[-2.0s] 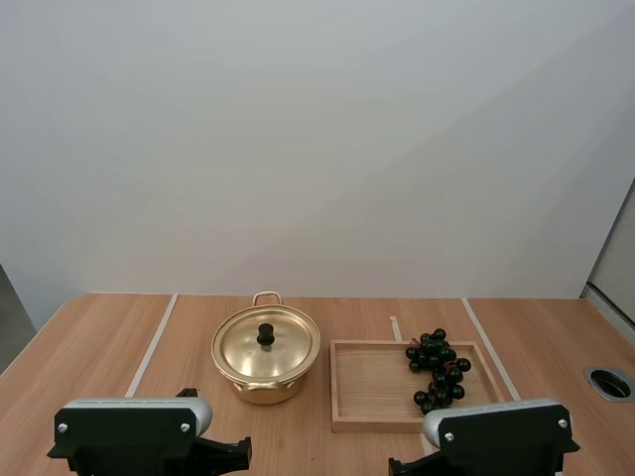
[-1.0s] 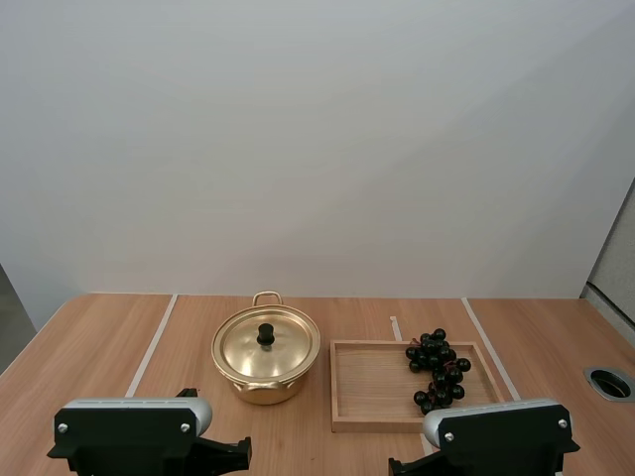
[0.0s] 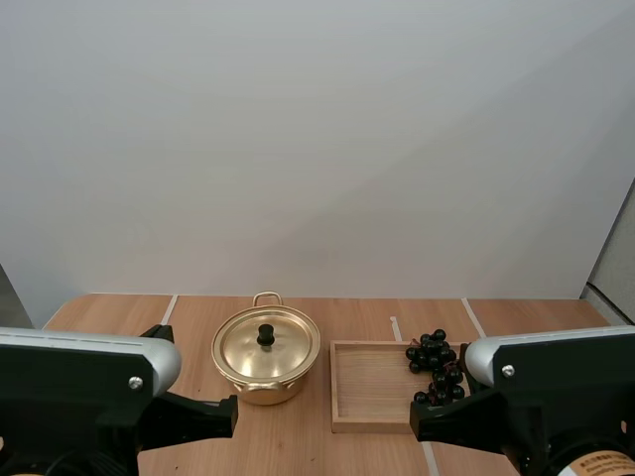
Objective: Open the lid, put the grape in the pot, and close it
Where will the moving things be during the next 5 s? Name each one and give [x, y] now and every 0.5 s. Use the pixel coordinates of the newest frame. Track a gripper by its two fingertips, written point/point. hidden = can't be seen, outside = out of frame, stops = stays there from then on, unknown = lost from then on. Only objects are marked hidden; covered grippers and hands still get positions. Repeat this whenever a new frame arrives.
gold pot lid with black knob: [266, 344] [266, 344] [266, 344] [266, 344] [266, 344] [264, 345] [261, 311] [250, 274] [247, 268] stops
robot's left gripper: [164, 341]/[164, 341] [155, 343]/[173, 345] [199, 291]/[250, 315] [260, 310]/[293, 333] [263, 320]/[293, 342] [273, 332]/[284, 340] [269, 296]/[281, 305] [259, 252]/[273, 264] [254, 240]/[269, 254] stops
robot's right gripper: [467, 358]/[467, 358] [449, 373]/[492, 369] [422, 389]/[485, 382] [421, 385]/[484, 378] [421, 384]/[484, 377] [421, 384]/[484, 377] [436, 352]/[501, 349] [413, 341]/[465, 335] [442, 352]/[490, 350] [426, 348]/[472, 344] [420, 370]/[463, 365]

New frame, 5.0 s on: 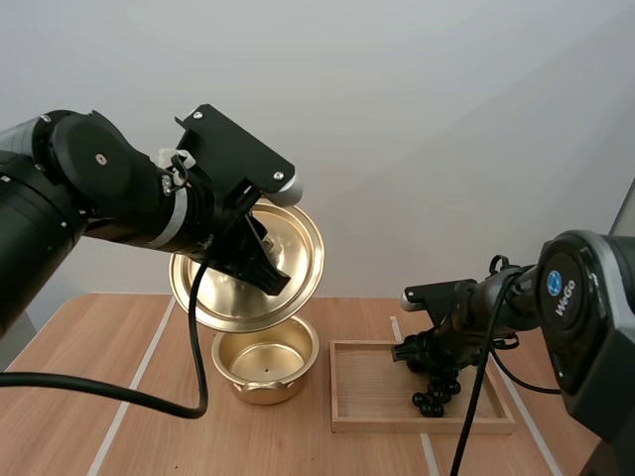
gold pot lid with black knob: [246, 265] [246, 265] [244, 199] [128, 57] [75, 0] [70, 0] [95, 3] [145, 95] [199, 208] [253, 321] [257, 337]
bunch of dark grapes: [435, 373] [429, 370] [431, 290] [308, 287] [259, 311] [270, 341] [273, 346] [273, 346] [273, 346] [273, 346] hidden
robot's left gripper: [253, 239]/[269, 253] [253, 239]/[269, 253] [248, 174]/[266, 188] outside outside outside outside [168, 59]/[191, 77] [236, 253]/[250, 265] [263, 304]/[274, 313] [267, 323]/[277, 332]
robot's right gripper: [420, 370]/[463, 365] [426, 368]/[453, 366] [422, 281]/[450, 281] [301, 245]/[326, 233] [243, 303]/[264, 287] [238, 323]/[274, 294] [288, 286]/[290, 285] [372, 271]/[372, 271] [419, 296]/[419, 296] [440, 296]/[440, 296] [446, 295]/[446, 295]

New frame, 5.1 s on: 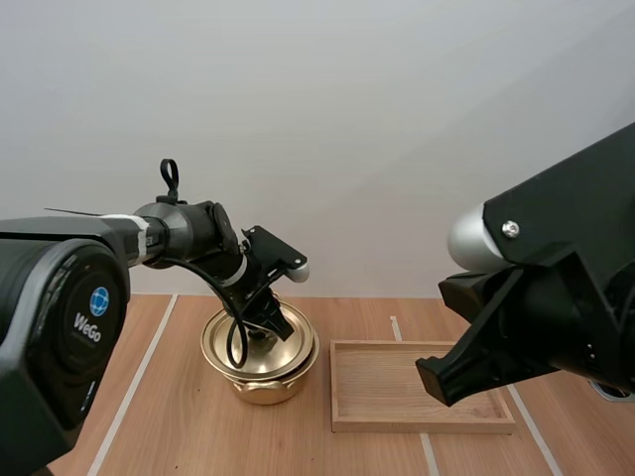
robot's left gripper: [267, 323]/[277, 332] [272, 329]/[282, 338] [270, 324]/[288, 339] [254, 248]/[290, 286] [230, 284]/[230, 285] [205, 317]/[205, 317] [198, 344]/[198, 344] [198, 392]/[198, 392] [193, 403]/[193, 403] stops
robot's right gripper: [446, 295]/[446, 295] [446, 295]/[447, 295] [446, 295]/[447, 295] [449, 294]/[450, 294] [476, 300]/[476, 300] [458, 333]/[459, 333] [448, 362]/[448, 362] [455, 393]/[455, 393] [449, 420]/[449, 420] stops

